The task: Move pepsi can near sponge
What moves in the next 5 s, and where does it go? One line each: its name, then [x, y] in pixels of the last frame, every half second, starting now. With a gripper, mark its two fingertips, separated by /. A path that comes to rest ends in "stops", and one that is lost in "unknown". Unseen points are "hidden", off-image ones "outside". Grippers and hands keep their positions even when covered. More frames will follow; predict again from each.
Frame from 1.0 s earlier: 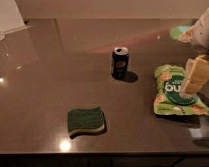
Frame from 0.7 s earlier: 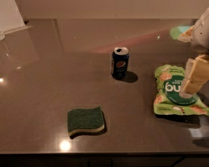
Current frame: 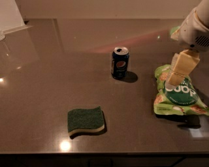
blue pepsi can: [120, 63] [120, 63] [120, 63] [120, 63] [120, 63] [120, 63] [120, 64] [117, 65] [114, 68] [110, 74] [105, 79]
robot gripper: [169, 87]/[171, 37] [156, 82]/[163, 39] [138, 79]/[150, 43] [130, 76]/[143, 43] [122, 74]/[136, 44] [117, 71]/[128, 46] [113, 67]/[119, 53] [111, 68]/[115, 56] [108, 71]/[112, 58] [104, 77]/[108, 63] [98, 84]/[102, 69]

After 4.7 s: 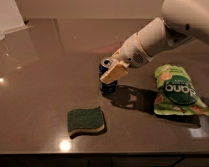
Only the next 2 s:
blue pepsi can: [108, 76] [103, 81] [100, 85] [98, 87] [98, 87]
robot gripper: [102, 80]/[106, 66] [97, 86]/[100, 71] [94, 90]/[97, 75] [92, 92]/[96, 76] [92, 93]/[95, 75]

